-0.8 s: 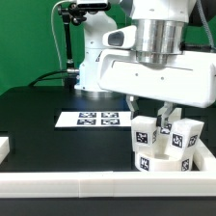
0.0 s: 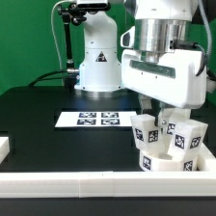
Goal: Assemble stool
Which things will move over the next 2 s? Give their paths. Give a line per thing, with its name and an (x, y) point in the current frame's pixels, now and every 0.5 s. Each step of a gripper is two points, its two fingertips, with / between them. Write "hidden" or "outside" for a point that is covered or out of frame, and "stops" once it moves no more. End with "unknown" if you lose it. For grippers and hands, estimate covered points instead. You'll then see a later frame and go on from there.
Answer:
white stool leg: (148, 135) (147, 134) (148, 134) (151, 133) (152, 133)
white stool leg: (187, 141) (184, 142) (179, 145) (170, 147) (166, 148)
white stool leg: (175, 128) (180, 129) (188, 132) (195, 137) (197, 139)
gripper: (149, 121)/(159, 126) (153, 121)/(156, 126) (158, 121)/(153, 126) (166, 121)/(158, 126) (171, 107)/(159, 114)

